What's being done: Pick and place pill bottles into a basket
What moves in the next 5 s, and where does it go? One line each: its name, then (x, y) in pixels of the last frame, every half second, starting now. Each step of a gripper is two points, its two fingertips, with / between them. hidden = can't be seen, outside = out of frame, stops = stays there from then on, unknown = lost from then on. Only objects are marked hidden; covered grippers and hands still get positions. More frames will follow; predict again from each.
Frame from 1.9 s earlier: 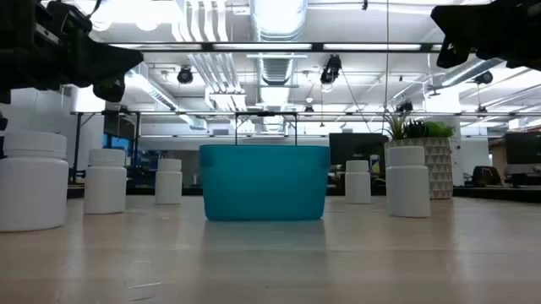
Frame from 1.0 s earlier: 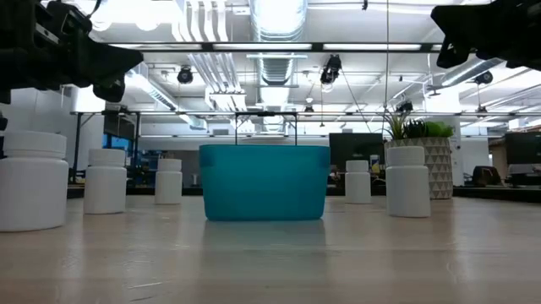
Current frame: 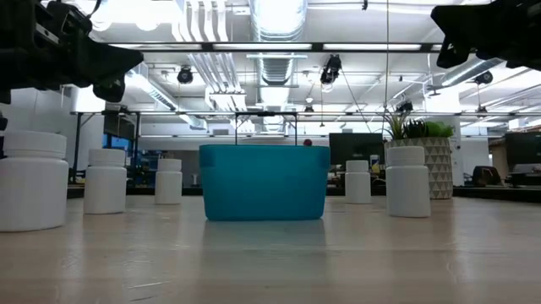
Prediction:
robot's left gripper: (141, 65)/(141, 65) (141, 65)/(141, 65) (141, 65)/(141, 65) (141, 64)/(141, 64) (142, 59)/(142, 59) (148, 58)/(148, 58) outside outside outside outside outside
robot's right gripper: (433, 12)/(433, 12) (433, 12)/(433, 12) (433, 12)/(433, 12) (433, 12)/(433, 12) (434, 7)/(434, 7) (425, 16)/(425, 16) outside outside outside outside outside

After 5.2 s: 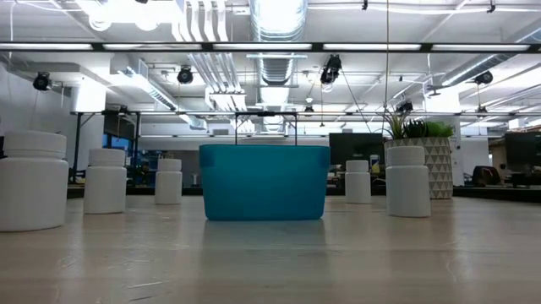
white pill bottle: (407, 182) (407, 182) (407, 182) (407, 182) (407, 182) (407, 182) (407, 182) (407, 182) (407, 182) (407, 179) (392, 161)
robot's right gripper: outside outside outside (387, 11)/(370, 18) (408, 39)/(375, 51) (422, 86)/(384, 95) (424, 127)/(385, 131) (424, 137)/(383, 140) (423, 159)/(382, 159) (417, 163)/(389, 163) (403, 135)/(377, 137)

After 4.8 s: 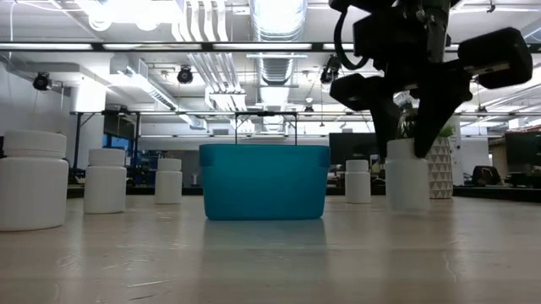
white pill bottle: (407, 176) (369, 140) (332, 103) (302, 120) (286, 138) hidden hidden hidden hidden hidden hidden
robot's right gripper: (412, 154)/(386, 155) (382, 98)/(358, 101) (333, 75)/(317, 78) (301, 101)/(288, 103) (281, 137)/(269, 138) (279, 160)/(267, 159) (284, 165)/(271, 164) (287, 166)/(270, 164) (286, 149)/(268, 150) (300, 129)/(283, 133) (315, 80)/(297, 88)

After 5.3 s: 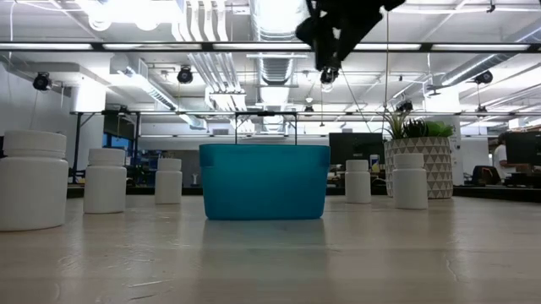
white pill bottle: (410, 182) (410, 182) (410, 182) (410, 182) (418, 181) (412, 185) (396, 193) (394, 193) (387, 193) (387, 185) (376, 131)
robot's right gripper: (340, 60)/(321, 69) (382, 77)/(360, 86) (403, 108)/(378, 116) (417, 137)/(389, 142) (418, 155)/(389, 157) (420, 159)/(392, 161) (410, 158)/(387, 161) (384, 158)/(383, 164) (390, 203)/(393, 202) (389, 206)/(390, 204) (382, 152)/(378, 155)

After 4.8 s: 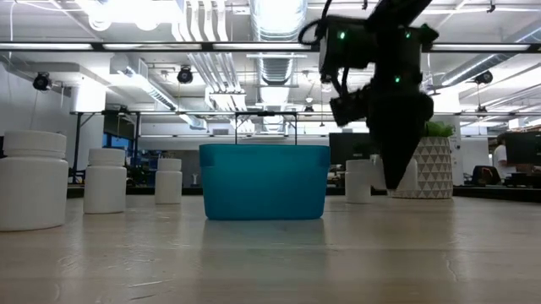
white pill bottle: (390, 173) (355, 68) (320, 18) (325, 32) (326, 37) (339, 48) (333, 59) (316, 57) (305, 46) (299, 39) (298, 39)
robot's left gripper: outside outside outside outside outside outside (274, 6)/outside (274, 11)/outside (278, 24)/(281, 15) (291, 24)/(294, 14) (292, 23)/(294, 15)
robot's right gripper: (390, 188)/(388, 188) (351, 76)/(346, 83) (312, 26)/(309, 33) (316, 41)/(313, 46) (318, 48)/(315, 52) (333, 58)/(327, 62) (331, 72)/(323, 75) (310, 75)/(303, 77) (299, 53)/(292, 55) (293, 48)/(287, 50) (292, 49)/(287, 52)

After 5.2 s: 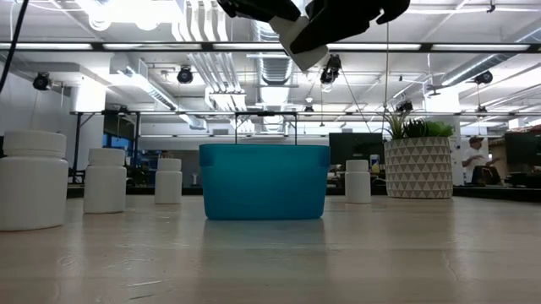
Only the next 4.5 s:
white pill bottle: (298, 39) (298, 39) (288, 47) (275, 63) (254, 93) (242, 122) (237, 146) (236, 159) hidden hidden
robot's left gripper: (292, 22)/(294, 16) (292, 22)/(294, 15) (286, 27)/(288, 21) (270, 43)/(272, 39) (253, 79)/(255, 75) (240, 106)/(242, 102) (236, 121)/(239, 117) (242, 154)/(245, 152) (240, 161)/(242, 159) (239, 162)/(242, 160)
robot's right gripper: (292, 49)/(287, 51) (291, 50)/(286, 52) (295, 47)/(288, 50) (324, 48)/(315, 53) (330, 55)/(321, 59) stops

